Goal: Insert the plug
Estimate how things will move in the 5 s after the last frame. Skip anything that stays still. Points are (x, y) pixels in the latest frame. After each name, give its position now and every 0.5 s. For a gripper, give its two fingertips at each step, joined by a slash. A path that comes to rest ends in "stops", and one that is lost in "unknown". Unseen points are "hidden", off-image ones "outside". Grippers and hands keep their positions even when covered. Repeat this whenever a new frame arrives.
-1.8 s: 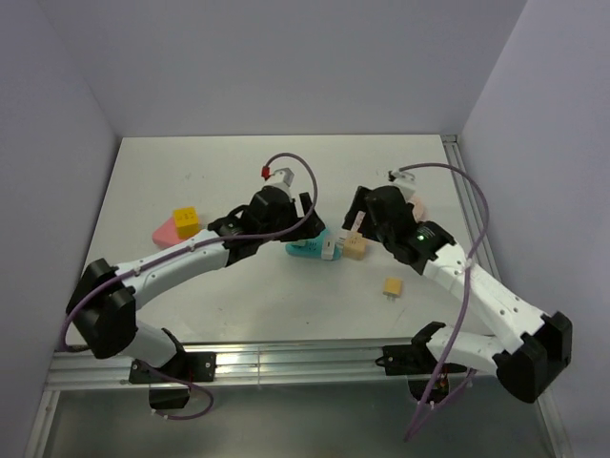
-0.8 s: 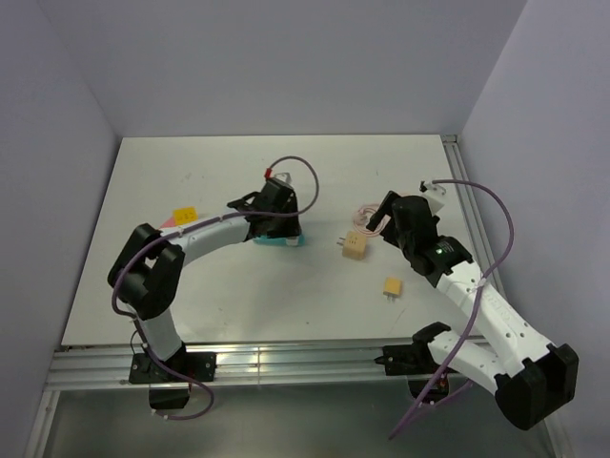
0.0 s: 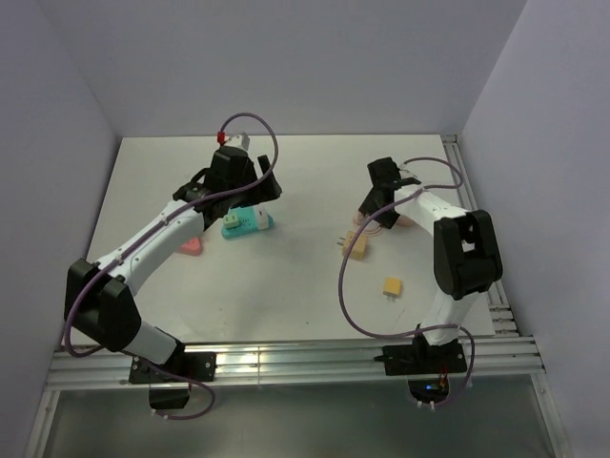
round pink power socket: (406, 210) (406, 210) (406, 210) (406, 210) (403, 211) (395, 213) (352, 218) (315, 255) stops
coiled pink cord: (368, 219) (368, 219) (368, 219) (368, 220) (365, 220) (357, 217) (312, 233) (284, 286) stops
robot's left gripper: (253, 196)/(280, 190) (247, 196)/(275, 189) (242, 201)/(269, 194) (240, 201)/(268, 195) (239, 202)/(267, 196) (237, 203)/(265, 196) (234, 202)/(262, 195) (233, 203)/(260, 195) (236, 205)/(263, 198) (242, 209)/(270, 203) (243, 213)/(272, 207)
robot's right gripper: (367, 215)/(382, 225) (365, 214)/(375, 221) (365, 216)/(380, 226) (369, 221)/(375, 224) (367, 228)/(367, 228) (351, 222)/(351, 222) (307, 240)/(307, 240) (281, 291)/(281, 291) (296, 247)/(318, 246) (335, 239)/(364, 239) (341, 244)/(367, 244)

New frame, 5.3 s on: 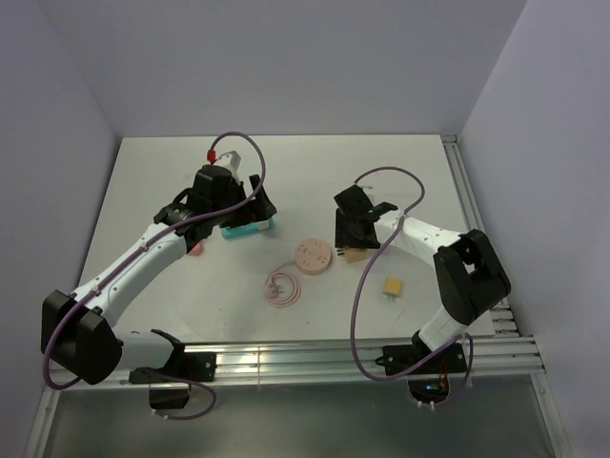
beige cube plug adapter: (355, 249) (360, 246) hidden hidden hidden hidden hidden hidden hidden (324, 250) (320, 250)
robot's left gripper: (246, 215)/(275, 209) (258, 218)/(285, 210) (277, 220)/(303, 212) (285, 223)/(311, 212) (278, 222)/(304, 211) (270, 224)/(292, 210) (293, 235)/(315, 219) (307, 244)/(329, 227) (314, 247)/(334, 231) (318, 251)/(333, 240) (312, 253)/(327, 242)
robot's right gripper: (343, 245)/(366, 245) (347, 242)/(370, 243) (329, 244)/(352, 239) (323, 243)/(347, 237) (320, 245)/(344, 238) (316, 251)/(340, 242) (309, 254)/(332, 243) (307, 253)/(330, 241) (310, 253)/(332, 241) (311, 257)/(332, 245) (304, 260)/(329, 245)

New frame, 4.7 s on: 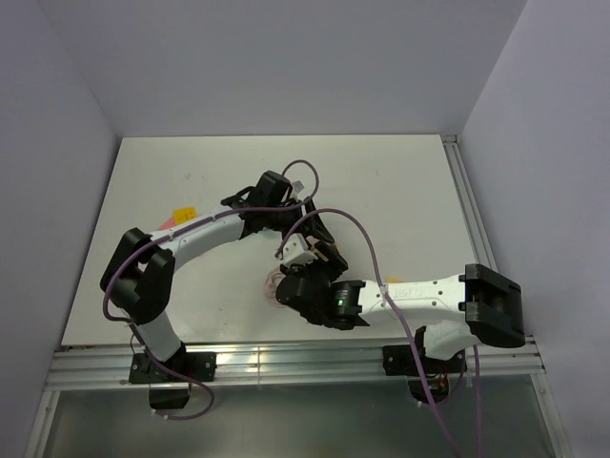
beige cube plug adapter: (324, 250) (320, 249) (314, 250) (306, 252) (305, 251) (304, 251) (304, 252) (304, 252) (305, 251) (308, 248) (317, 241)
robot's left gripper: (318, 252)/(333, 241) (308, 250)/(322, 239) (306, 250)/(321, 239) (301, 248)/(315, 237) (305, 245)/(317, 236) (306, 246)/(317, 238) (307, 245)/(318, 237) (307, 246)/(317, 238) (298, 245)/(313, 235) (284, 243)/(302, 233) (266, 239)/(287, 227)
robot's right gripper: (310, 257)/(332, 245) (299, 260)/(327, 243) (300, 258)/(330, 241) (321, 235)/(351, 225) (304, 252)/(327, 237) (301, 257)/(321, 242) (301, 259)/(315, 247) (301, 260)/(315, 248) (301, 261)/(315, 248) (305, 257)/(320, 246) (313, 251)/(330, 242)

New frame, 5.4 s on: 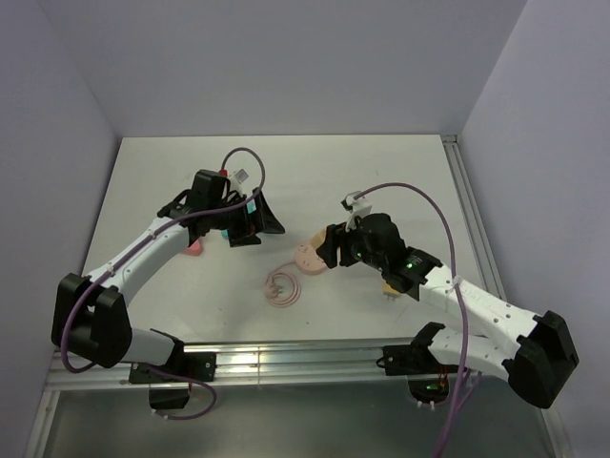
coiled pink cord: (282, 289) (282, 289) (282, 289) (282, 289) (282, 289) (268, 284) stops
beige cube plug adapter: (322, 241) (327, 246) (328, 245) (330, 241) (323, 242) (318, 250) (315, 252) (313, 255) (310, 256) (304, 248) (299, 243)
robot's left gripper: (261, 241)/(283, 230) (261, 252)/(283, 243) (267, 265)/(293, 260) (264, 280)/(293, 279) (256, 285)/(282, 285) (241, 282)/(266, 279) stops
robot's right gripper: (318, 250)/(336, 243) (323, 255)/(341, 248) (322, 254)/(341, 246) (326, 242)/(346, 237) (318, 249)/(336, 241) (313, 259)/(330, 250) (309, 261)/(326, 251) (307, 266)/(324, 256) (305, 267)/(322, 257) (304, 262)/(322, 252) (291, 249)/(308, 239)

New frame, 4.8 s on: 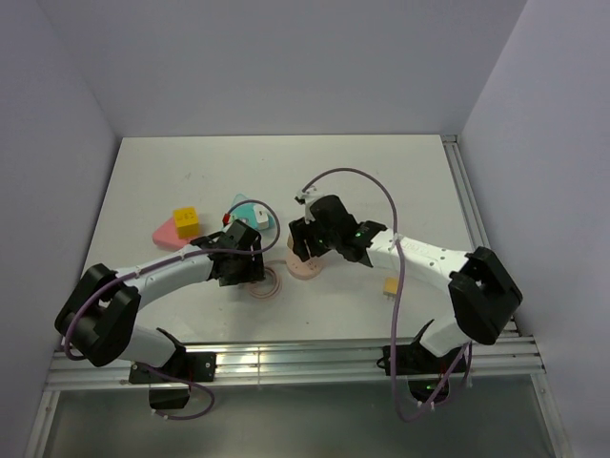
robot's left gripper: (238, 281)/(262, 277) (238, 281)/(262, 277) (238, 281)/(262, 277) (239, 281)/(262, 277) (240, 275)/(265, 270) (244, 256)/(270, 249) (252, 247)/(278, 240) (256, 248)/(281, 240) (253, 240)/(277, 231) (250, 238)/(275, 229) (247, 237)/(272, 227)
robot's right gripper: (295, 250)/(312, 240) (291, 251)/(307, 240) (290, 252)/(307, 241) (288, 252)/(305, 241) (288, 254)/(305, 243) (289, 258)/(306, 247) (289, 258)/(306, 246) (290, 258)/(307, 247) (288, 259)/(309, 245) (289, 251)/(313, 236) (292, 233)/(302, 228)

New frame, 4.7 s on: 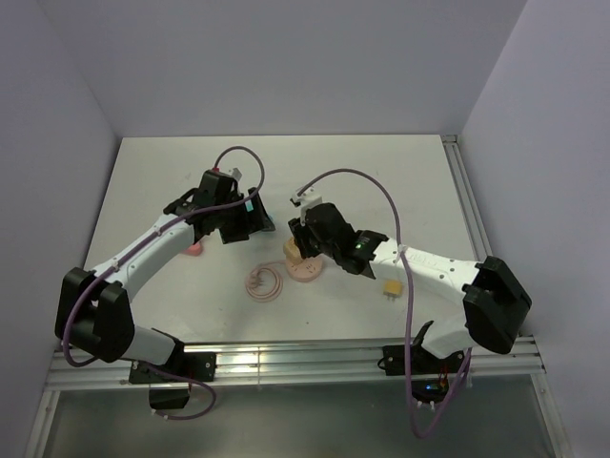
small orange plug: (392, 287) (392, 287) (392, 287) (392, 287) (392, 287) (392, 287) (392, 287) (392, 287) (377, 282) (349, 278) (327, 291)
robot's left gripper: (249, 237)/(273, 227) (247, 237)/(272, 227) (246, 238)/(271, 229) (245, 241)/(269, 231) (242, 253)/(266, 244) (241, 250)/(265, 241) (247, 255)/(272, 247) (248, 257)/(273, 249) (248, 257)/(273, 250) (251, 250)/(276, 243) (253, 249)/(278, 241)
robot's right gripper: (295, 241)/(306, 235) (291, 237)/(299, 233) (293, 243)/(298, 240) (288, 231)/(293, 228) (289, 237)/(293, 235) (321, 231)/(345, 227) (374, 267)/(397, 276) (387, 278)/(406, 290) (380, 280)/(395, 287) (335, 270)/(349, 272) (307, 297)/(321, 291)

